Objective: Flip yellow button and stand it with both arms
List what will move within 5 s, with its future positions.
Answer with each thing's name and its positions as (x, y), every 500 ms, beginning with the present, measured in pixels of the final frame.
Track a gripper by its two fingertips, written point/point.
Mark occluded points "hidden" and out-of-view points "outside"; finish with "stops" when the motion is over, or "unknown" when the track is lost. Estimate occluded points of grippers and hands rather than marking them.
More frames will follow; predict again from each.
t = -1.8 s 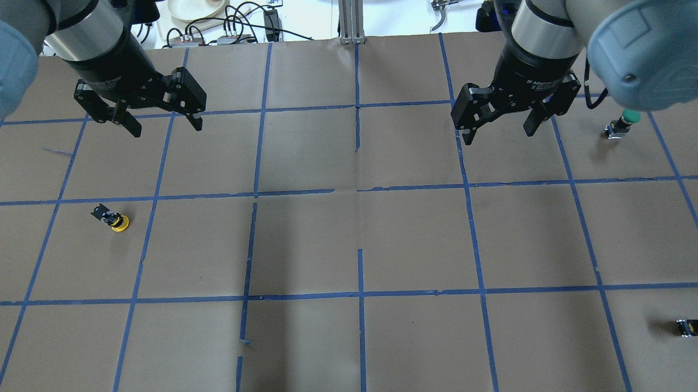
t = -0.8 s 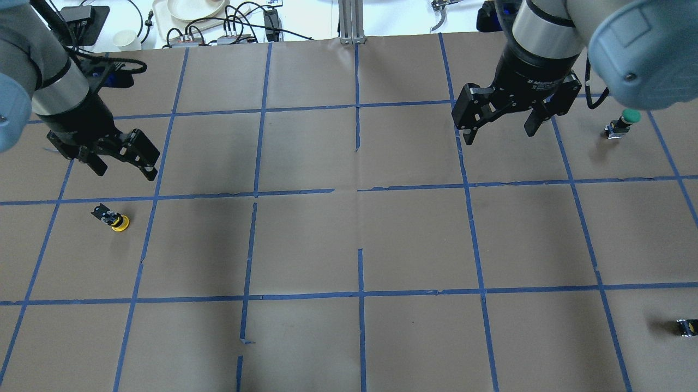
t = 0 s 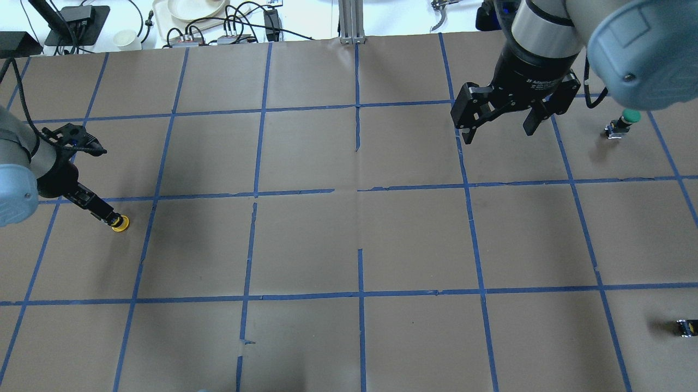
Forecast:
yellow push button: (111, 219) (111, 219) (111, 219) (112, 218) (113, 217) (125, 211) (180, 193) (238, 165) (278, 132) (318, 100) (325, 93)
robot's left gripper: (81, 198)/(111, 216) (83, 203)/(111, 221) (91, 205)/(117, 221) (94, 201)/(117, 217) (102, 207)/(116, 217) (110, 200)/(121, 207) (157, 190)/(167, 192) (238, 164)/(248, 158) (296, 132)/(302, 117) (312, 107)/(314, 86) (324, 98)/(324, 74)
robot's right gripper: (468, 138)/(524, 132) (467, 139)/(524, 132) (467, 139)/(524, 132) (467, 139)/(524, 132) (467, 139)/(524, 132) (468, 138)/(524, 131) (472, 130)/(529, 123) (481, 122)/(540, 116) (487, 116)/(548, 110) (480, 121)/(539, 134) (457, 97)/(501, 140)

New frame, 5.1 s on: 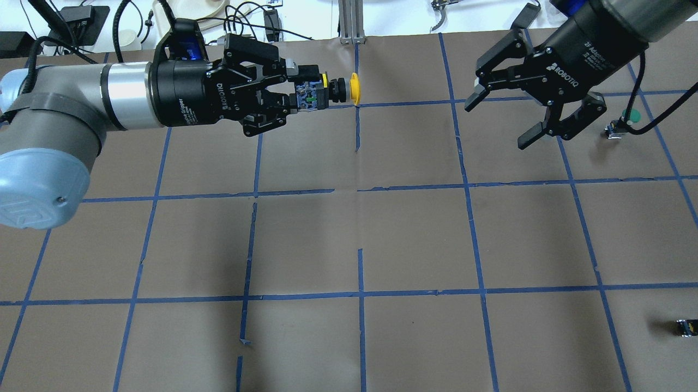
yellow push button: (326, 93) (339, 92) (340, 91) (340, 91) (340, 91) (341, 91) (345, 93) (387, 118) (437, 145) (543, 186) (600, 196)
robot's left gripper: (327, 97)/(327, 73) (335, 98)/(335, 74) (336, 99)/(336, 74) (335, 99)/(336, 75) (335, 99)/(336, 75) (336, 100)/(336, 76) (329, 112)/(329, 63) (317, 117)/(322, 68) (289, 136)/(309, 100) (235, 150)/(271, 131) (188, 139)/(237, 138)
robot's right gripper: (453, 91)/(494, 138) (420, 35)/(442, 103) (370, 44)/(392, 113) (357, 60)/(380, 125) (355, 67)/(372, 115) (356, 78)/(366, 107) (358, 78)/(369, 107) (398, 101)/(411, 126) (454, 133)/(472, 153) (546, 172)/(567, 187) (621, 183)/(643, 196)

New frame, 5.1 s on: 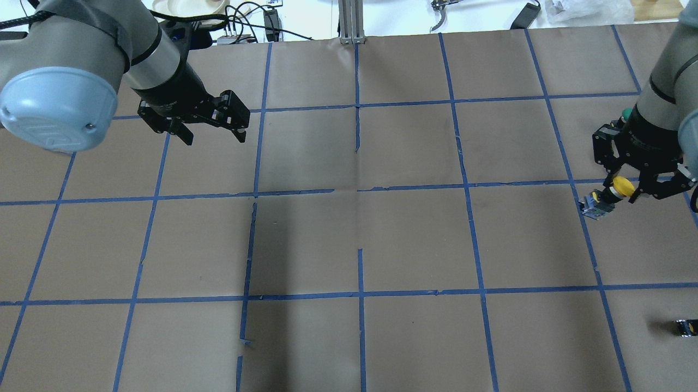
yellow push button: (606, 197) hidden hidden hidden hidden hidden hidden (646, 219) stops
robot's left gripper: (185, 137)/(235, 137) (165, 132)/(218, 133) (166, 135)/(218, 135) (167, 137)/(219, 136) (167, 137)/(219, 136) (167, 137)/(219, 136) (168, 138)/(220, 137) (165, 134)/(217, 133) stops
robot's right gripper: (625, 182)/(647, 195) (652, 187)/(675, 197) (664, 196)/(685, 206) (656, 202)/(676, 212) (655, 202)/(674, 213) (654, 201)/(676, 213) (644, 193)/(688, 217) (633, 181)/(682, 204) (607, 143)/(662, 167) (536, 107)/(598, 125) (472, 84)/(533, 94)

